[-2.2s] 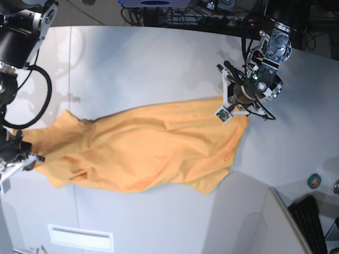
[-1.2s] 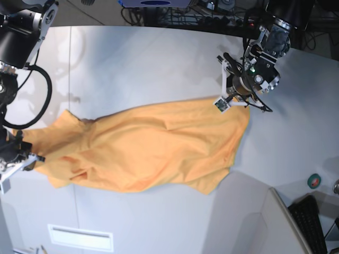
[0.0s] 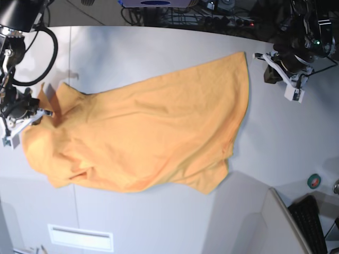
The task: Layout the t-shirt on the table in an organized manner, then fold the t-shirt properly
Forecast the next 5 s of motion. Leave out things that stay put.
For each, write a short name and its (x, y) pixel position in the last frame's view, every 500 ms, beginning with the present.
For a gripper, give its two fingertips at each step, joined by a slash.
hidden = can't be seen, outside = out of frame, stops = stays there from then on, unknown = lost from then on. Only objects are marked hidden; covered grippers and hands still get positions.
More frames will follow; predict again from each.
orange t-shirt: (146, 131) (146, 131) (148, 127) (151, 122) (150, 119) (143, 136) (135, 159) (122, 169) (126, 154) (141, 130) (143, 121)
robot's left gripper: (264, 81)/(264, 81) (259, 64)/(237, 62) (225, 70)/(222, 70) (253, 72)/(252, 72) (253, 72)/(253, 72) (254, 90)/(253, 89) (237, 178)/(236, 178) outside (250, 100)/(249, 99) (253, 84)/(252, 84) (259, 79)/(259, 79)
robot's right gripper: (37, 125)/(37, 125) (36, 126)/(36, 126) (36, 127)/(35, 127) (38, 118)/(37, 118) (41, 107)/(40, 107) (41, 97)/(41, 97) (24, 188)/(24, 188) outside (26, 103)/(26, 103) (27, 68)/(26, 68) (38, 61)/(38, 61)

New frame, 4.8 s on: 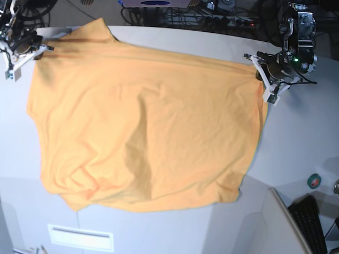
orange t-shirt: (142, 122) (144, 120) (145, 119) (151, 118) (152, 115) (150, 112) (149, 110) (150, 108) (161, 106) (171, 103) (171, 103)
robot's left gripper: (259, 79)/(258, 78) (259, 75)/(259, 75) (259, 70)/(258, 70) (287, 73)/(268, 68) (283, 107)/(281, 107) (257, 130)/(257, 130) (262, 120)/(262, 120) (247, 125)/(247, 125) (265, 122)/(265, 122) (251, 121)/(250, 121) (234, 113)/(234, 113)
robot's right gripper: (37, 60)/(37, 60) (38, 60)/(38, 60) (31, 67)/(19, 62) (17, 111)/(17, 111) (54, 141)/(53, 141) (45, 137)/(45, 137) (44, 116)/(44, 116) (48, 152)/(48, 152) (76, 111)/(76, 111) (56, 179)/(55, 179) (75, 165)/(63, 162)

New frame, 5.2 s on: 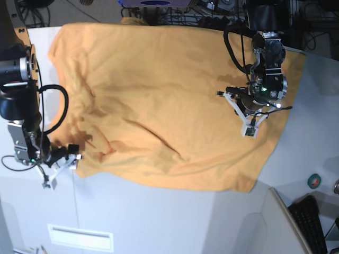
orange t-shirt: (171, 103) (170, 103) (167, 104) (164, 105) (162, 106) stops
robot's left gripper: (236, 113)/(236, 113) (239, 113)/(239, 113) (241, 113)/(241, 113) (246, 114)/(245, 114) (259, 114)/(259, 114) (257, 113)/(257, 113) (257, 113)/(257, 113) (258, 114)/(257, 114) (258, 113)/(258, 112) (258, 113)/(258, 113) (260, 115)/(260, 115)
robot's right gripper: (76, 164)/(57, 160) (71, 158)/(69, 158) (62, 182)/(61, 182) (57, 196)/(43, 192) (53, 176)/(53, 176) (65, 133)/(65, 133) (75, 132)/(75, 132) (58, 164)/(58, 164) (57, 155)/(57, 155) (44, 183)/(44, 183) (63, 169)/(63, 169)

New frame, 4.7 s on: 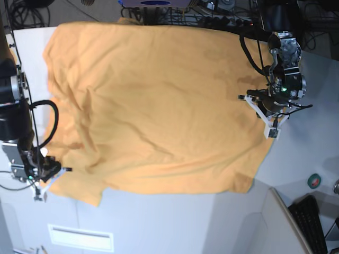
orange t-shirt: (162, 107) (162, 107) (162, 107) (162, 107) (161, 108) (159, 108) (149, 109) (143, 111) (141, 116) (135, 131) (132, 138)
robot's left gripper: (259, 116)/(259, 116) (260, 115)/(260, 115) (260, 114)/(260, 114) (260, 116)/(260, 116) (273, 118)/(273, 118) (267, 118)/(266, 118) (258, 131)/(258, 131) (256, 124)/(256, 124) (258, 101)/(258, 101) (254, 129)/(254, 129) (246, 149)/(245, 149)
robot's right gripper: (50, 173)/(50, 173) (56, 154)/(56, 154) (59, 157)/(59, 157) (63, 180)/(63, 180) (70, 150)/(70, 150) (57, 121)/(57, 121) (36, 147)/(36, 147) (41, 154)/(41, 154) (50, 93)/(50, 93) (41, 132)/(41, 132) (39, 152)/(39, 152)

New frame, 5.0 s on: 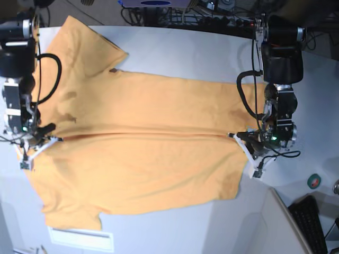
orange t-shirt: (132, 138) (132, 138) (132, 138) (132, 138) (132, 137) (132, 137) (132, 137) (132, 137) (132, 137) (131, 127) (130, 126)
robot's left gripper: (246, 149)/(245, 149) (282, 108)/(282, 108) (280, 80)/(260, 86) (270, 91)/(252, 97) (257, 92)/(248, 94) (251, 90)/(251, 91) (251, 90)/(251, 90) (251, 90)/(251, 90) (251, 90)/(251, 90) (265, 83)/(264, 83) (265, 71)/(264, 71)
robot's right gripper: (39, 152)/(39, 152) (35, 115)/(35, 115) (57, 92)/(30, 89) (44, 83)/(32, 81) (30, 66)/(19, 63) (38, 64)/(26, 59) (40, 64)/(28, 59) (51, 74)/(39, 69) (47, 70)/(46, 70) (30, 61)/(30, 61) (27, 55)/(27, 55)

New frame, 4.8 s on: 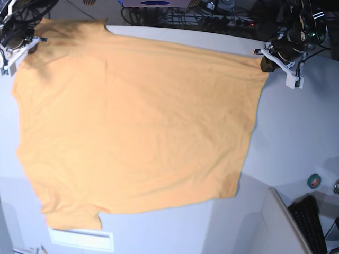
orange t-shirt: (131, 122) (129, 131) (128, 140) (126, 146) (126, 148) stops
robot's left gripper: (263, 72)/(263, 72) (265, 89)/(264, 89) (253, 115)/(253, 115) (258, 131)/(258, 131) (257, 131)/(256, 131) (257, 132)/(256, 132) (277, 133)/(253, 139) (297, 106)/(296, 107) (293, 100)/(293, 100) (293, 99)/(293, 99) (291, 96)/(291, 96)
robot's right gripper: (31, 53)/(31, 53) (25, 69)/(25, 69) (29, 106)/(29, 106) (29, 125)/(28, 125) (31, 135)/(31, 135) (32, 138)/(32, 138) (23, 145)/(10, 141) (40, 97)/(28, 91) (27, 94)/(16, 87) (30, 89)/(27, 88) (26, 119)/(26, 119)

